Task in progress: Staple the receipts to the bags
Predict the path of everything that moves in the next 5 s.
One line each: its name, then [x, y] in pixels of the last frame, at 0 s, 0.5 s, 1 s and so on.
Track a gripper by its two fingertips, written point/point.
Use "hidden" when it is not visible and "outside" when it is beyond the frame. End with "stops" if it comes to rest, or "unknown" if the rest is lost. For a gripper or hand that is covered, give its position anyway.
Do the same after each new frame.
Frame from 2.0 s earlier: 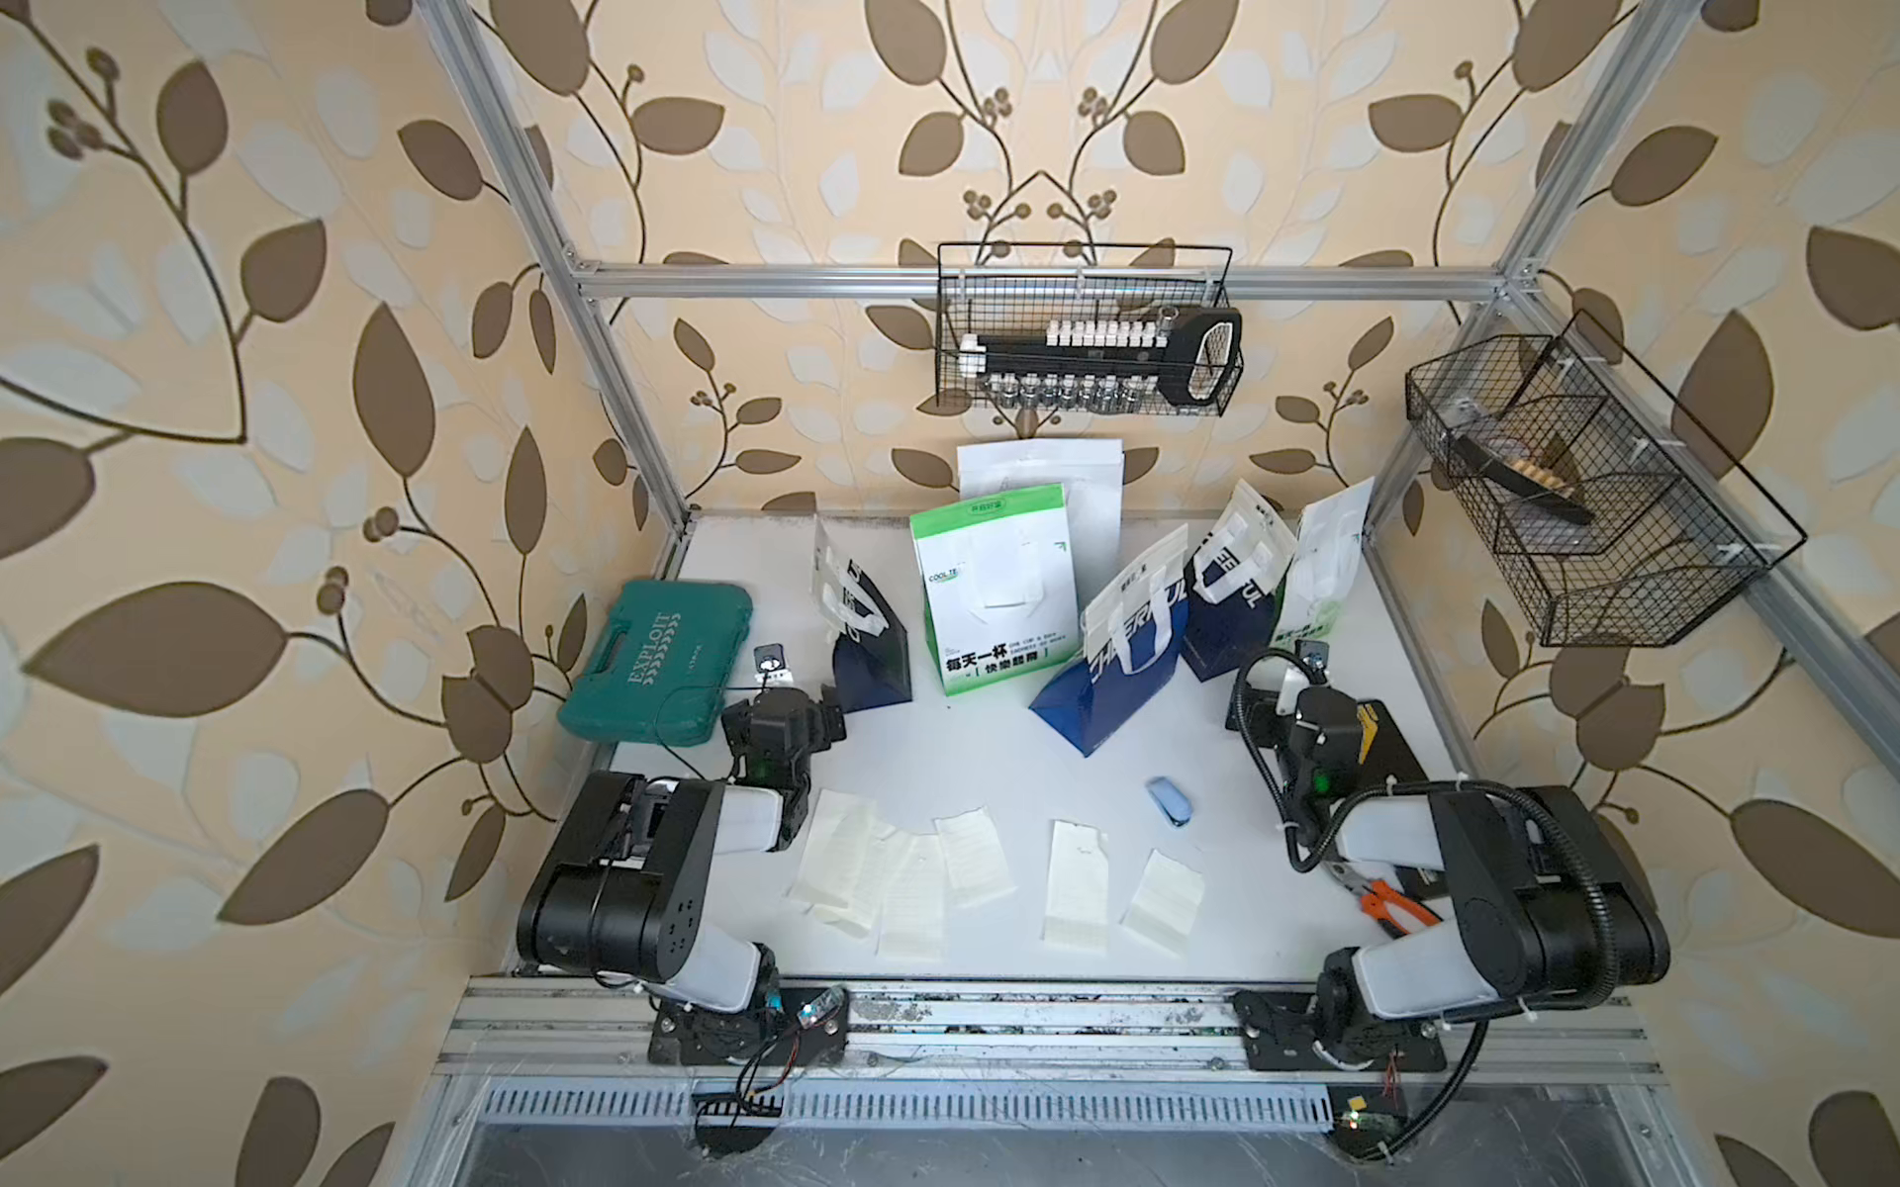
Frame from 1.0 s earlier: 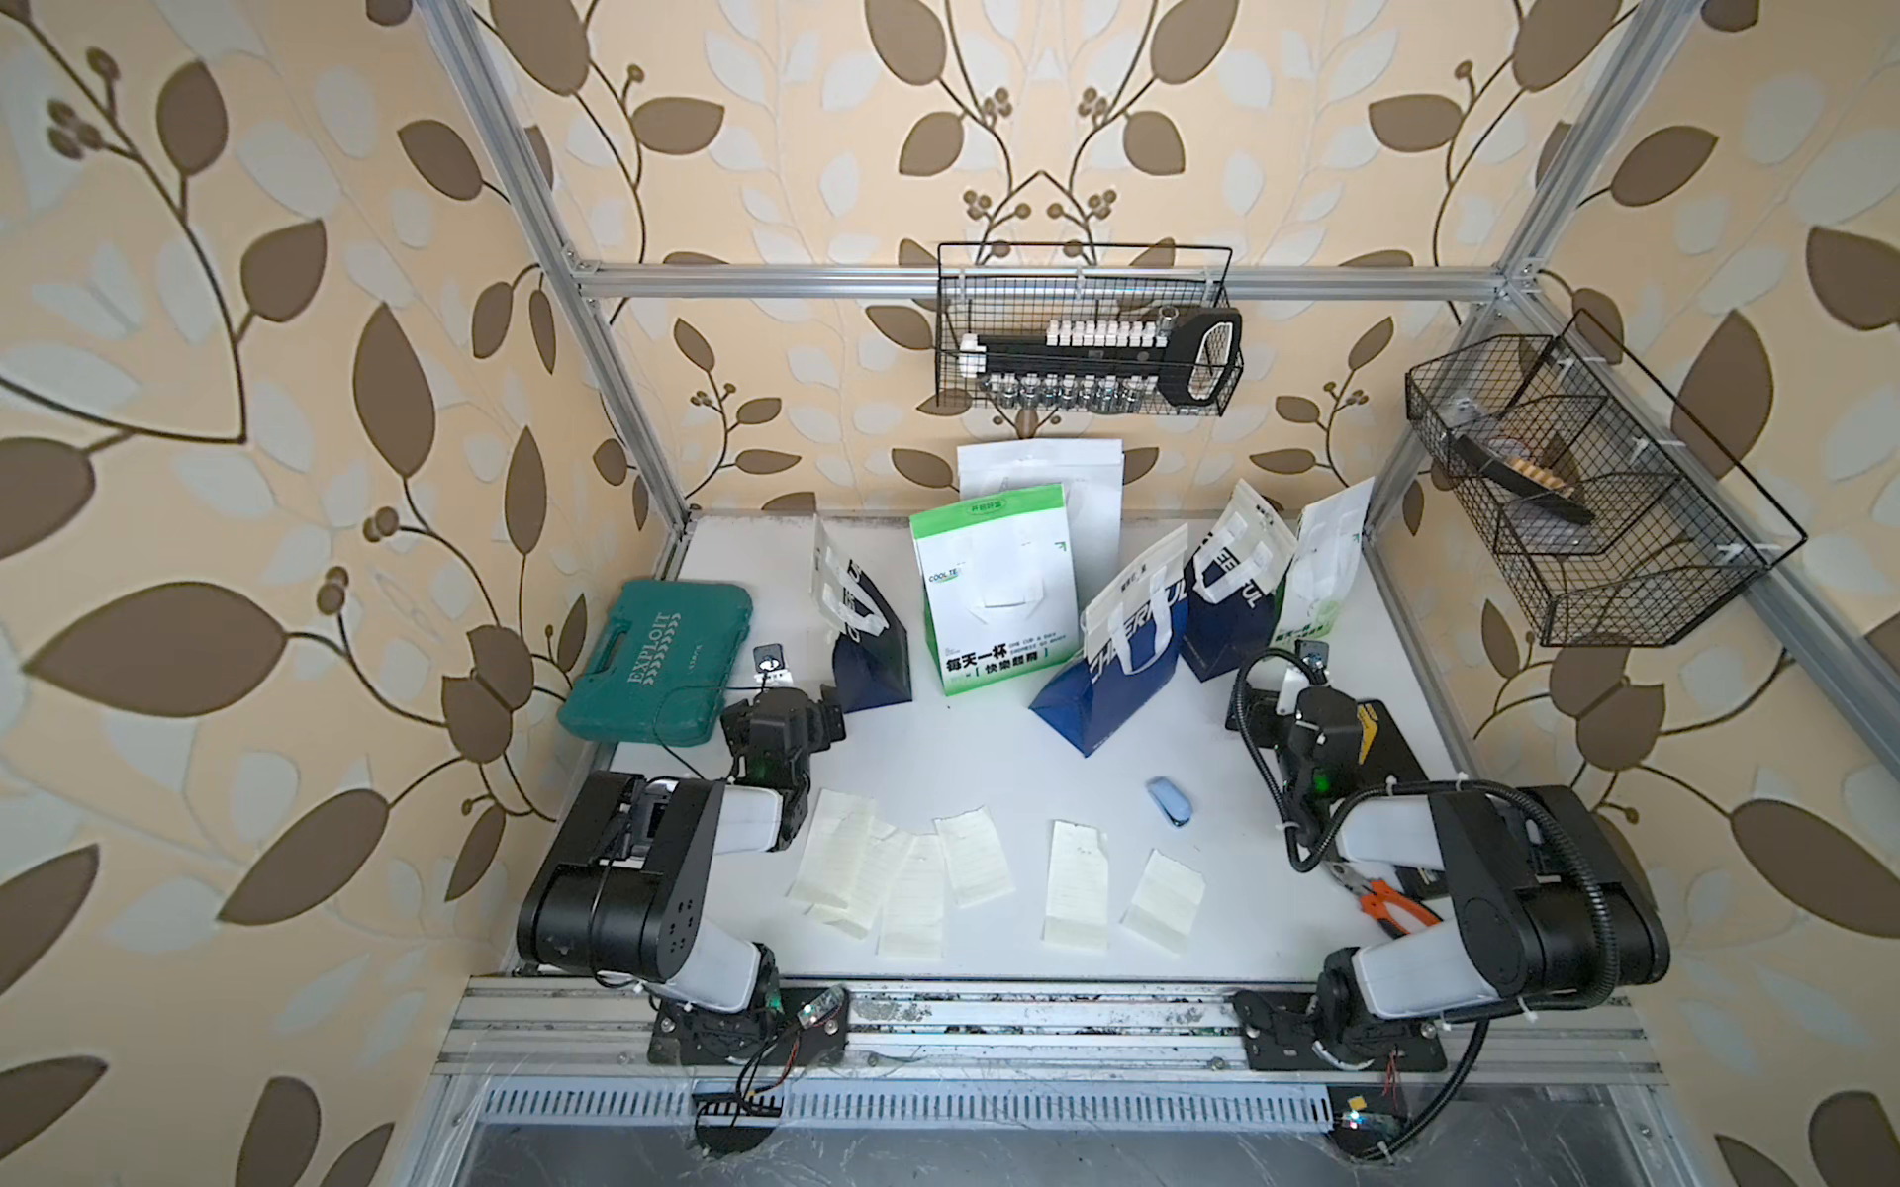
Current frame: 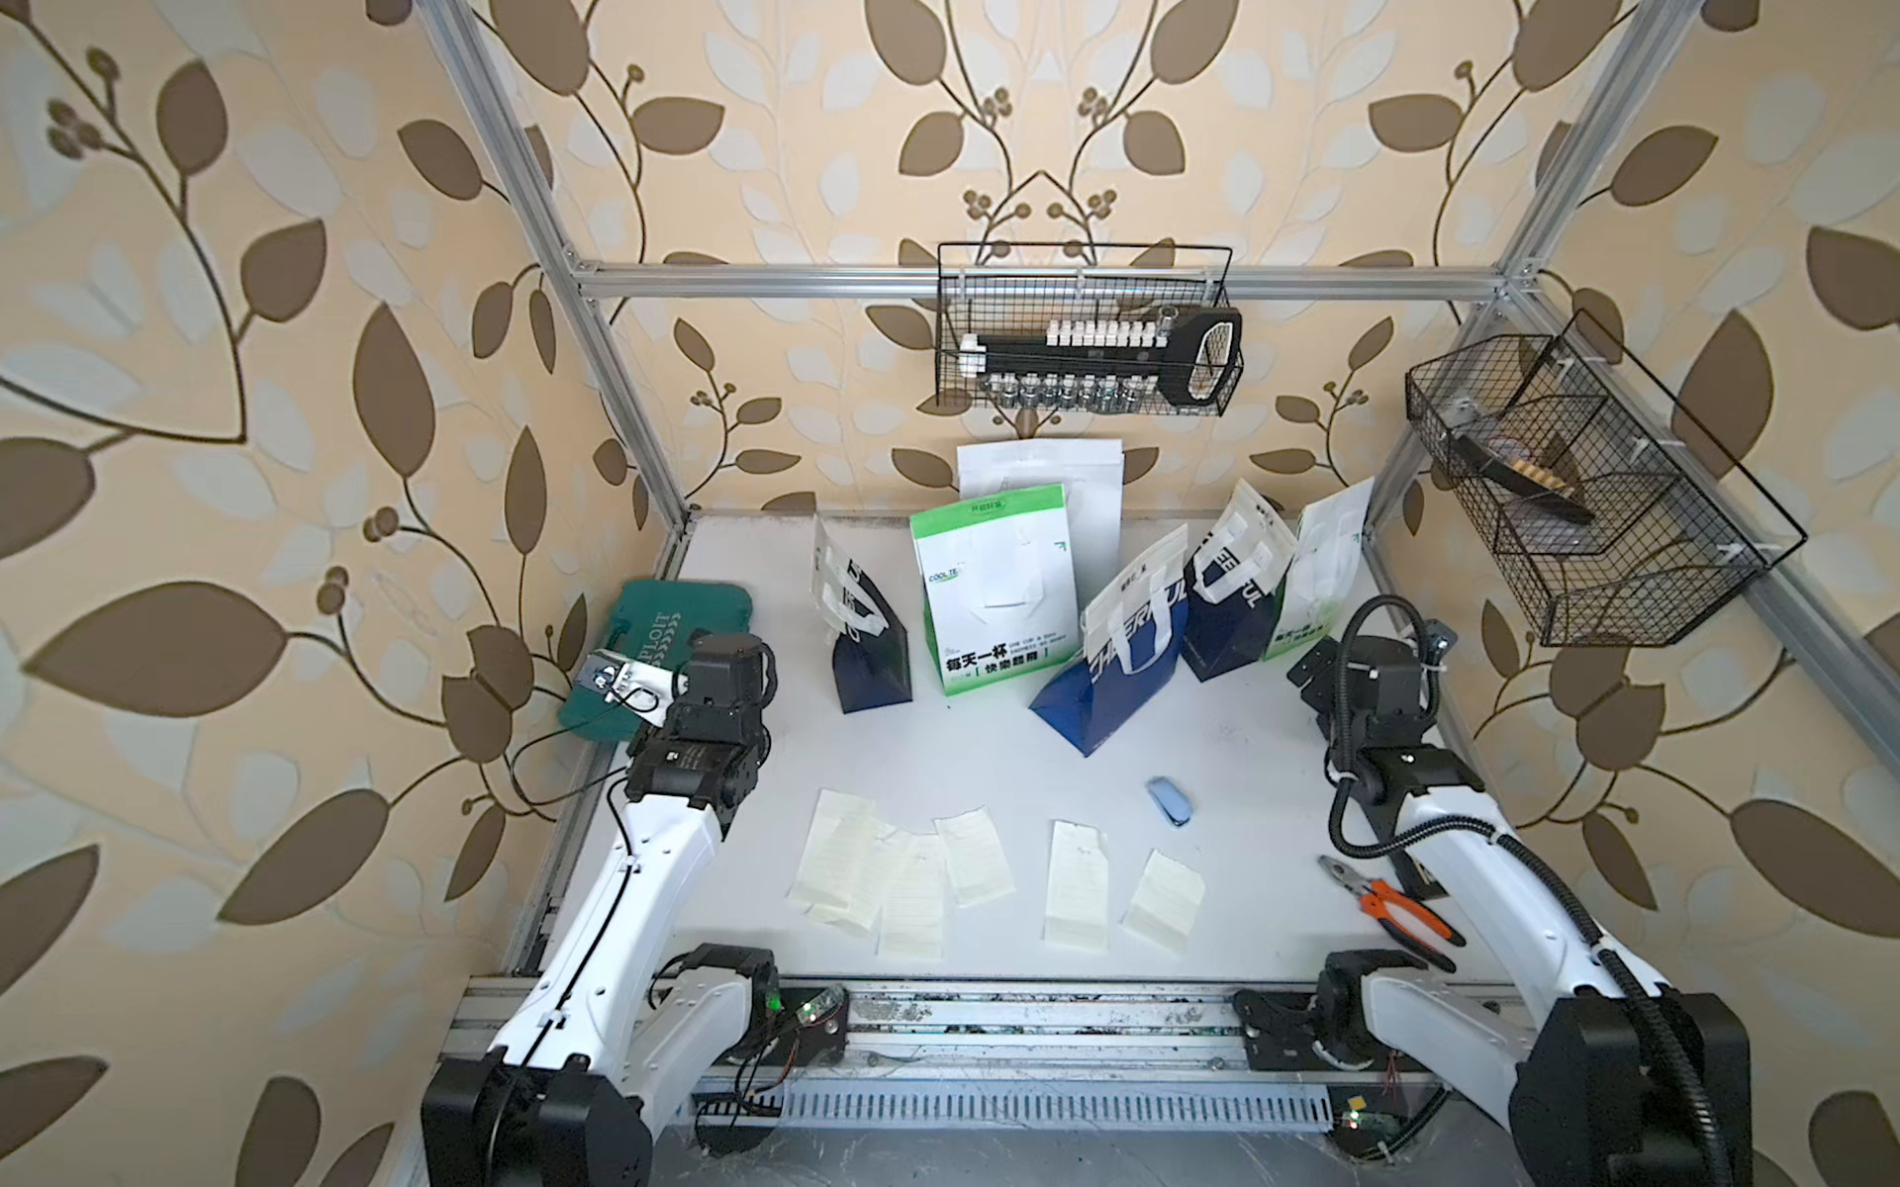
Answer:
small navy and white bag: [864, 629] [864, 629] [864, 629] [864, 629] [850, 627] [858, 629] [863, 669] [903, 691] [952, 709] [964, 713] [969, 715]
robot's left gripper: [651, 719]/[693, 643] [657, 679]/[704, 604] [764, 588]/[814, 563] [798, 569]/[829, 560] [807, 568]/[810, 568] [824, 555]/[826, 555] [820, 597]/[823, 598] [912, 633]/[914, 635] [939, 636]/[940, 638] [942, 643]/[944, 645] [954, 649]/[956, 650]
robot's right gripper: [1321, 650]/[1389, 701] [1260, 679]/[1325, 722] [1165, 741]/[1235, 748] [1159, 761]/[1228, 761] [1163, 764]/[1232, 764] [1161, 764]/[1229, 762] [1159, 761]/[1227, 758] [1159, 764]/[1227, 760] [1102, 827]/[1145, 819] [1090, 852]/[1120, 844] [1084, 843]/[1103, 835]

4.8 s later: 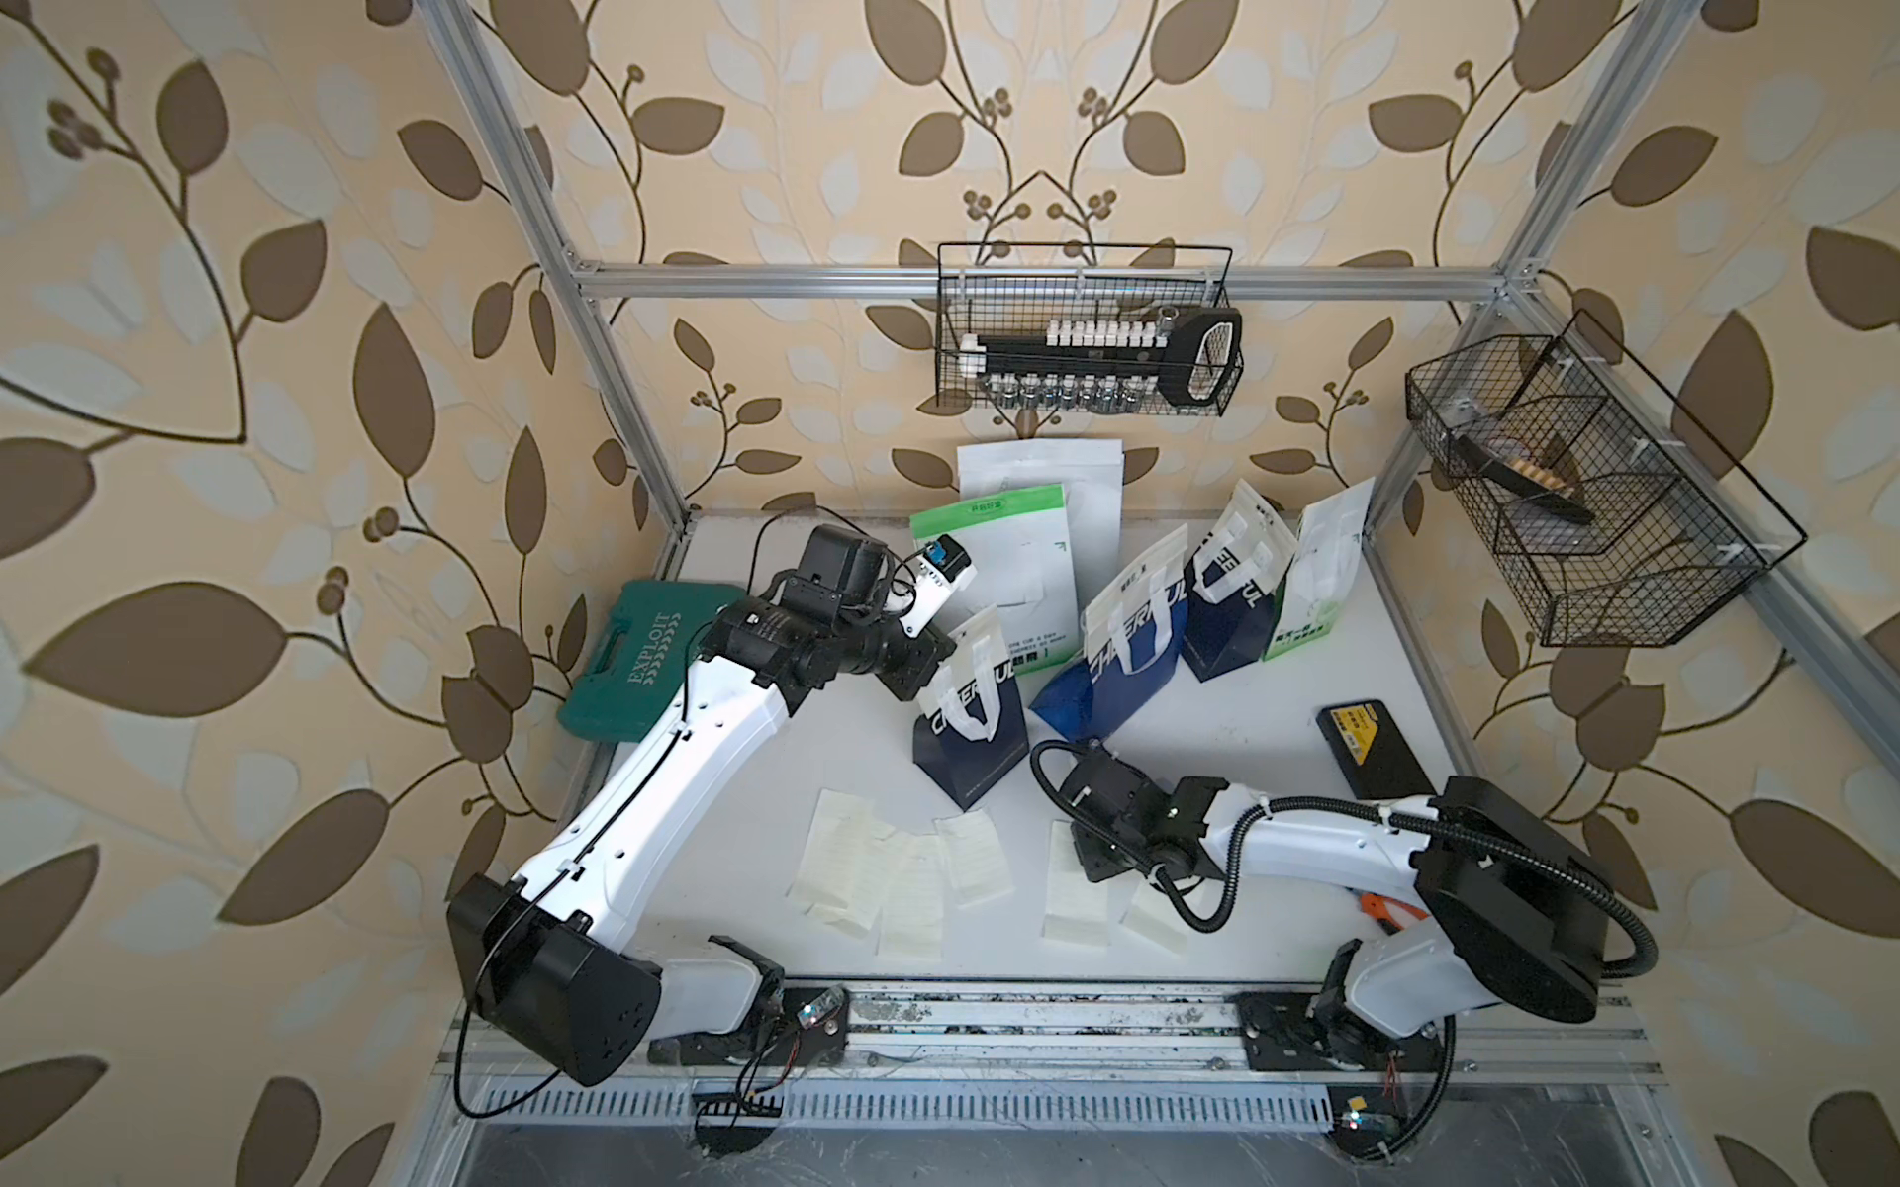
white paper receipt: [1078, 884] [1078, 875] [1069, 814] [1053, 754] [1003, 705] [979, 692] [976, 681] stops
robot's left gripper: [950, 647]/[952, 649] [951, 644]/[961, 653] [953, 634]/[975, 655] [936, 598]/[962, 620] [927, 600]/[951, 620] [930, 612]/[950, 627] [932, 614]/[948, 626] [927, 611]/[949, 627] [916, 592]/[941, 609] [929, 610]/[945, 621] [929, 623]/[942, 630]
robot's right gripper: [1083, 845]/[1111, 835] [1082, 839]/[1084, 837] [1098, 789]/[1100, 787] [1049, 708]/[1052, 706] [992, 658]/[994, 656] [967, 643]/[968, 641] [963, 639]/[964, 636] stops

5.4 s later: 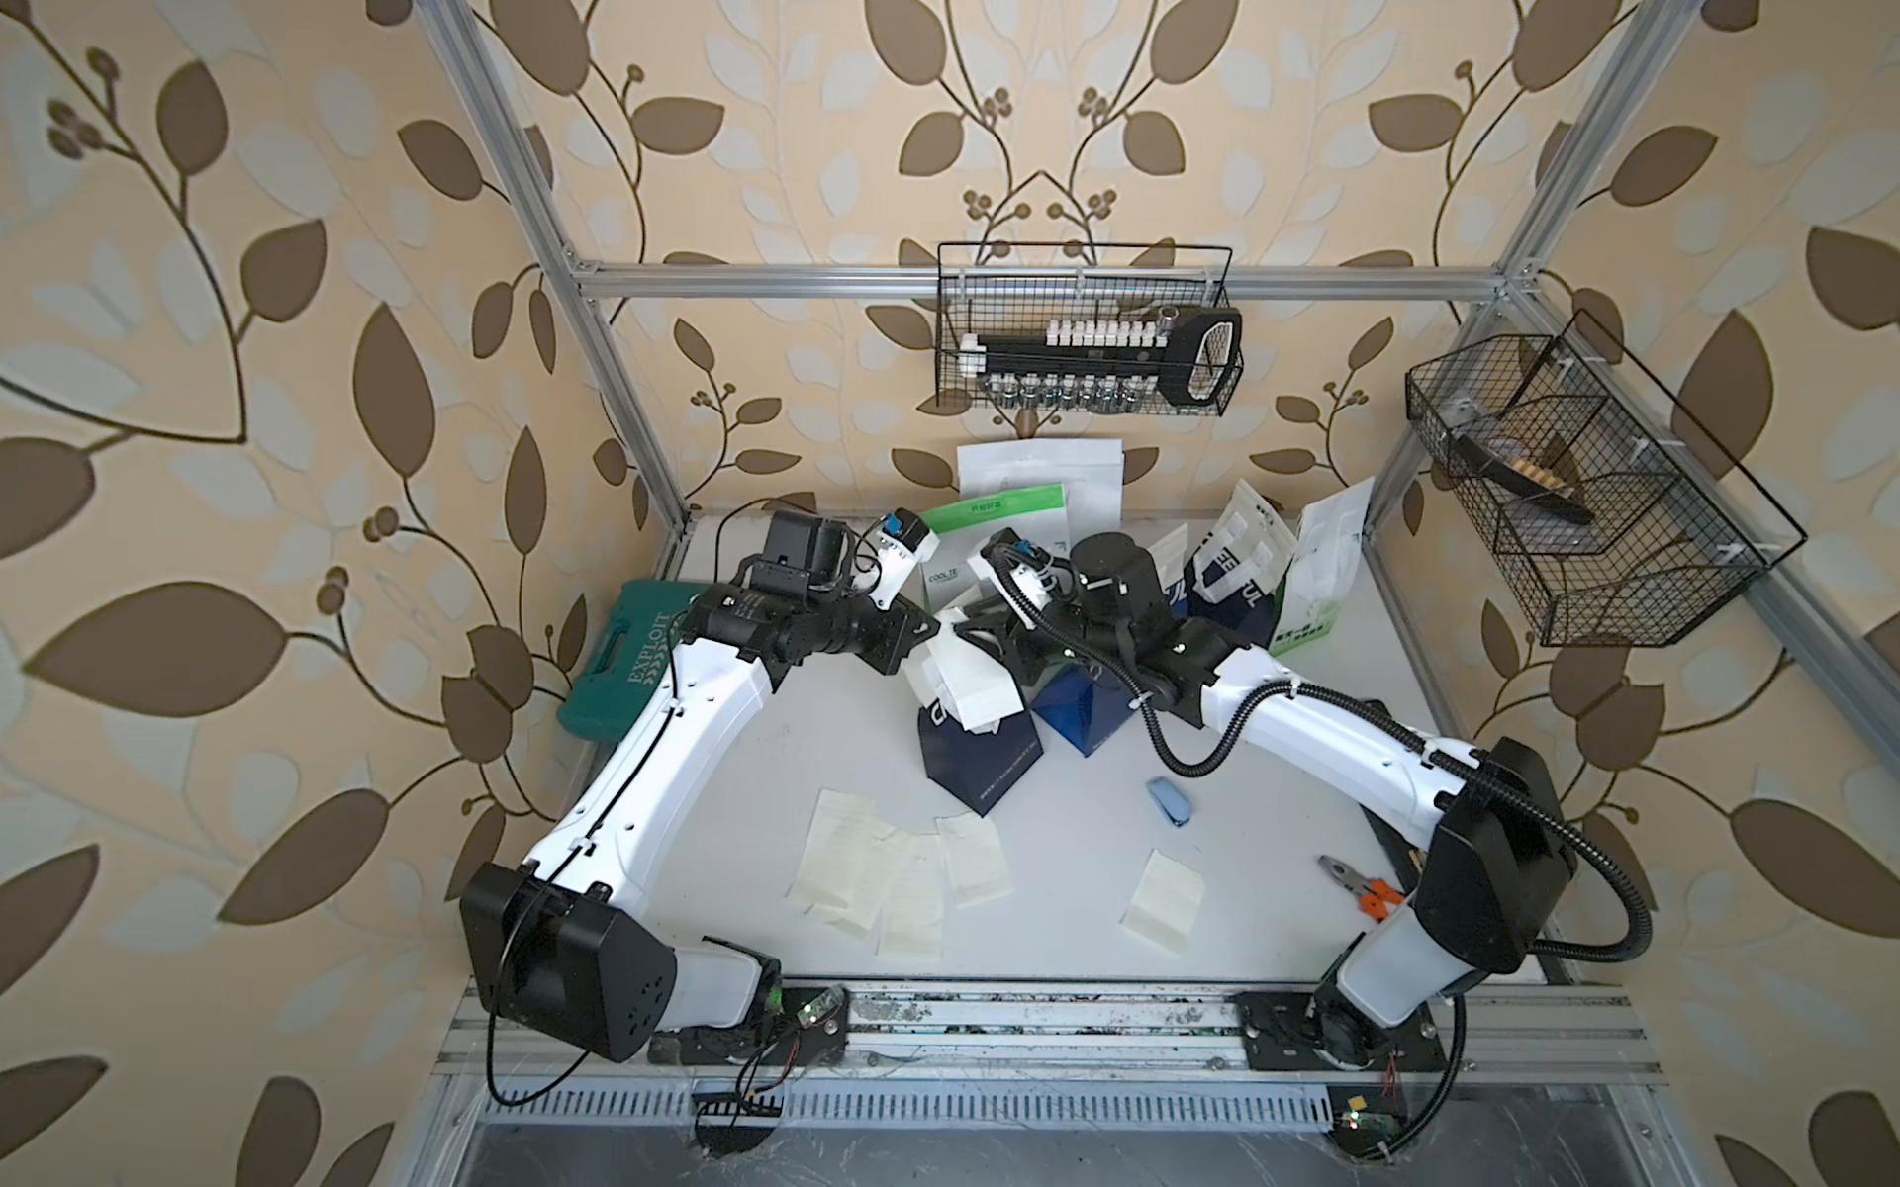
robot's right gripper: [957, 629]/[967, 614] [957, 624]/[985, 598] [971, 583]/[1007, 561] [958, 604]/[997, 573] [1037, 668]/[1080, 639] [1171, 798]/[1212, 791] [1150, 792]/[1195, 781] [1147, 792]/[1181, 783] [1154, 796]/[1182, 788] [1176, 803]/[1193, 799] [1140, 725]/[1158, 719]

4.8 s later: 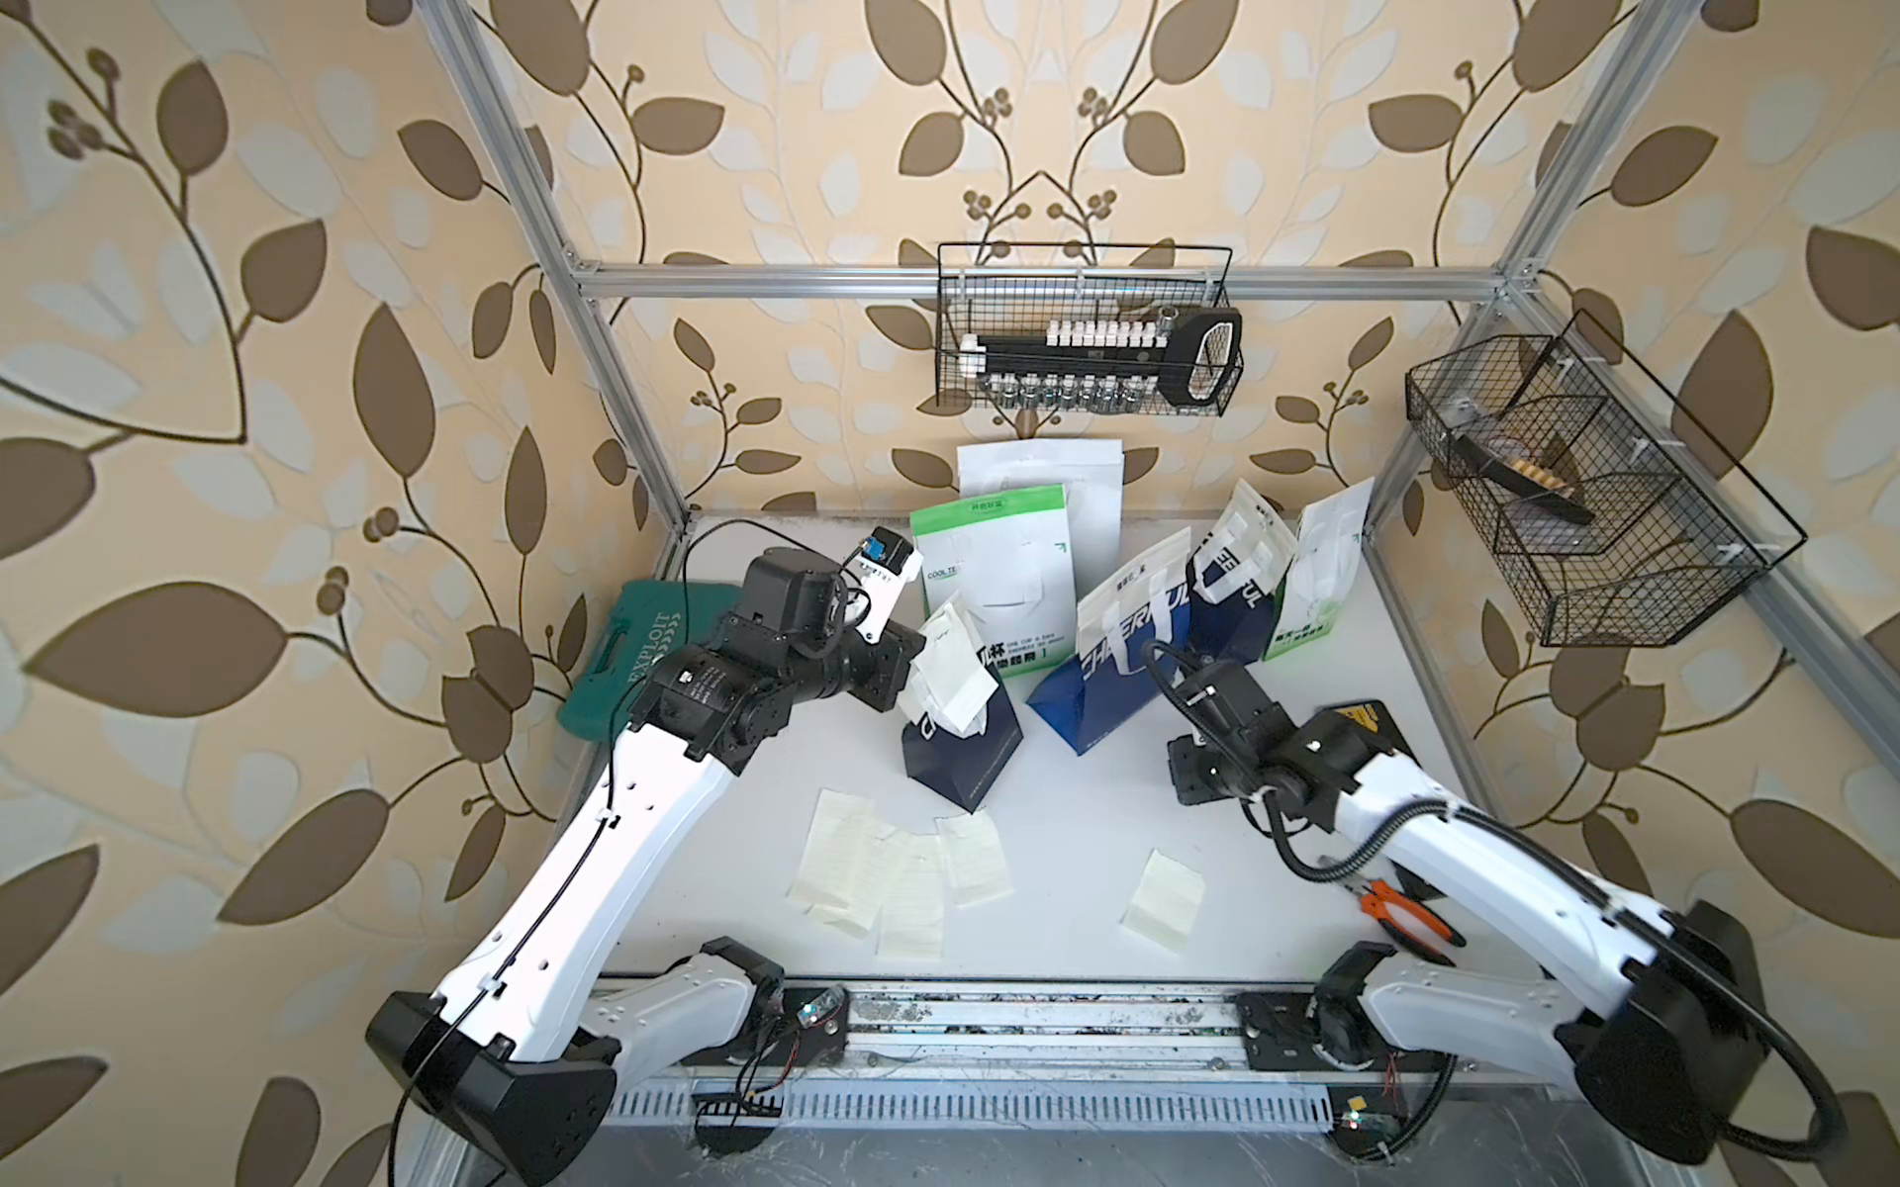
small navy and white bag: [959, 712] [981, 730] [1000, 742] [1001, 744] [999, 742] [997, 742] [997, 742] [1009, 757] [1029, 781] [1043, 805] [1047, 815]
white paper receipt: [953, 677] [973, 689] [989, 701] [989, 702] [987, 701] [986, 701] [986, 703] [997, 719] [1015, 746] [1025, 772] [1030, 782]
light blue mini stapler: hidden [1027, 623] [973, 595] [957, 599] [954, 614] [954, 624] [955, 632] [967, 653] [985, 683] [991, 703] [992, 709]
robot's left gripper: [920, 642]/[922, 643] [934, 652]/[936, 653] [945, 659]/[946, 660] [945, 661]/[947, 662] [942, 660]/[944, 661] [938, 658]/[940, 659] [937, 655]/[939, 656] [942, 666]/[944, 667] [964, 691]/[966, 693] [975, 716]/[976, 718] [979, 724]/[980, 726]
robot's right gripper: [1180, 765]/[1198, 762] [1037, 642]/[1055, 632] [944, 580]/[962, 570] [933, 591]/[950, 582] [935, 606]/[952, 596] [937, 616]/[954, 606] [936, 625]/[953, 614] [952, 657]/[999, 623] [1038, 694]/[1073, 631] [1012, 745]/[1021, 671] [993, 751]/[995, 682]

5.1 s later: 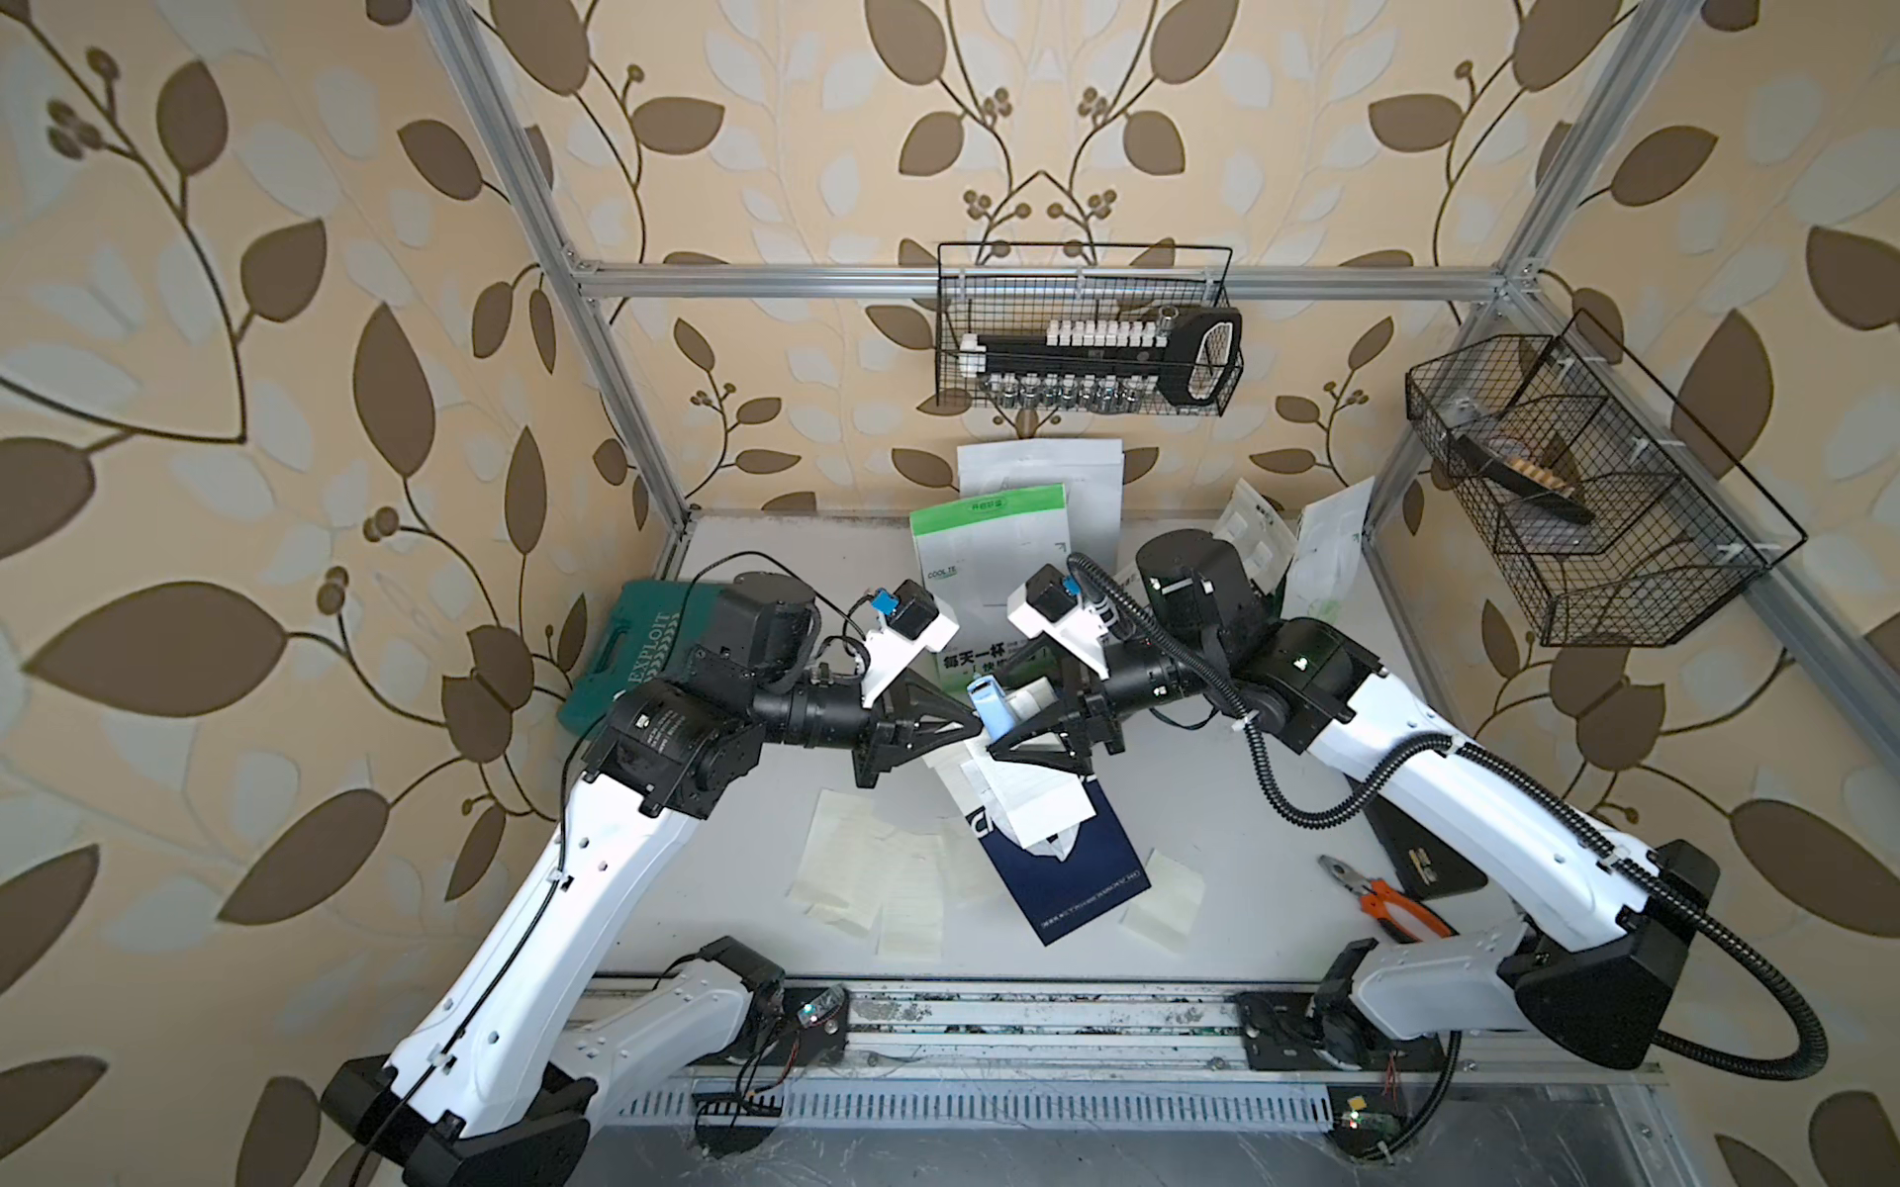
small navy and white bag: [1048, 816] [1045, 822] [1039, 803] [1034, 783] [1028, 769] [1024, 763] [1017, 756] [1000, 743] [956, 717] [911, 691] [897, 683]
white paper receipt: [1030, 783] [1021, 783] [1016, 762] [1010, 740] [1005, 725] [1000, 721] [996, 715] [987, 705] [947, 683] [907, 660] [894, 653]
light blue mini stapler: [992, 709] [989, 703] [981, 688] [973, 674] [968, 665] hidden hidden [1054, 602] hidden hidden hidden
robot's left gripper: [979, 724]/[980, 726] [978, 721]/[979, 723] [979, 713]/[980, 715] [968, 684]/[970, 686] [960, 676]/[961, 677] [957, 672]/[958, 674] [955, 670]/[956, 672] [945, 668]/[947, 669] [890, 642]/[892, 643] [861, 631]/[863, 632] [852, 629]/[855, 629]
robot's right gripper: [992, 751]/[993, 684] [992, 730]/[991, 721] [993, 734]/[991, 681] [1014, 659]/[1031, 620] [934, 679]/[967, 637] [963, 626]/[977, 611] [989, 599]/[1005, 587] [1057, 597]/[1072, 588] [1117, 686]/[1132, 680] [1110, 802]/[1124, 798] [1098, 815]/[1112, 813]

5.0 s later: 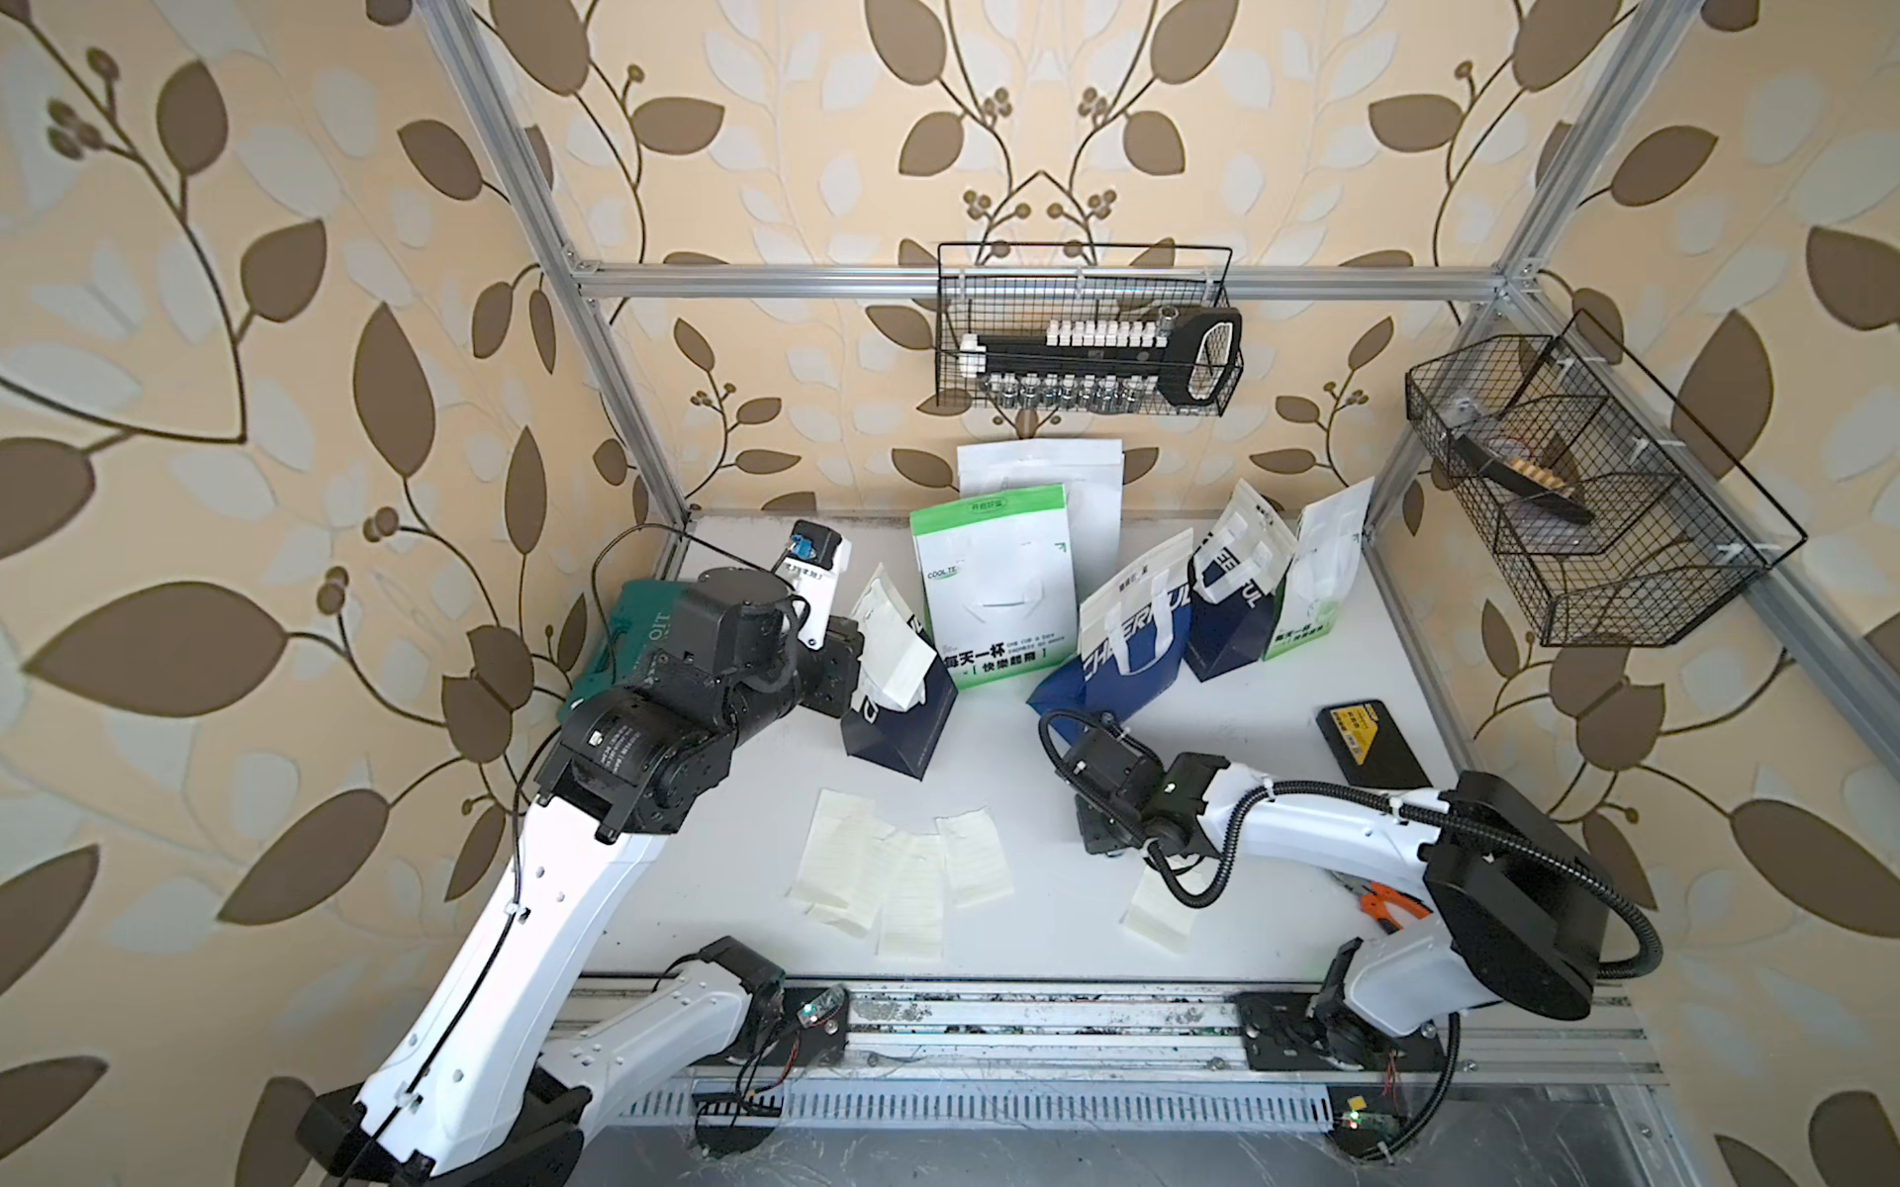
small navy and white bag: [897, 683] [894, 677] [867, 614] [819, 585] [822, 579] [856, 578] [831, 577] stops
white paper receipt: [894, 653] [891, 647] [861, 579] [813, 546] [822, 540] [851, 542] [831, 539] [809, 550] stops
robot's left gripper: [852, 629]/[855, 629] [847, 623]/[849, 624] [821, 548]/[823, 549] [780, 506]/[783, 506] [769, 506]/[800, 505] [759, 504]/[831, 499] [737, 498]/[809, 487] [728, 517]/[792, 492] [734, 474]/[795, 446] [742, 458]/[802, 437] [788, 545]/[834, 536]
robot's right gripper: [1098, 815]/[1112, 813] [1080, 801]/[1122, 792] [1089, 765]/[1131, 757] [1122, 773]/[1166, 764] stops

